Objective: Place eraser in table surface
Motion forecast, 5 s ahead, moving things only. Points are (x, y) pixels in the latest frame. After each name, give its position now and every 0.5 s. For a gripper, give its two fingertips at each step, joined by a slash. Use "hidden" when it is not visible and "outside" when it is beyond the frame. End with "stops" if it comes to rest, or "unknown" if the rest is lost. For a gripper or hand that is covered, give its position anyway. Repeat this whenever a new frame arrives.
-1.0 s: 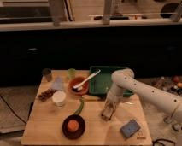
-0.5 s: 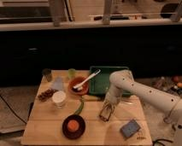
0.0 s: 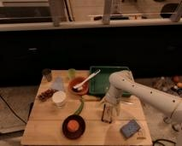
robot's right gripper: (117, 116)/(99, 108) (118, 115)/(99, 106) (118, 111)/(99, 102) (119, 106)/(100, 97) stops

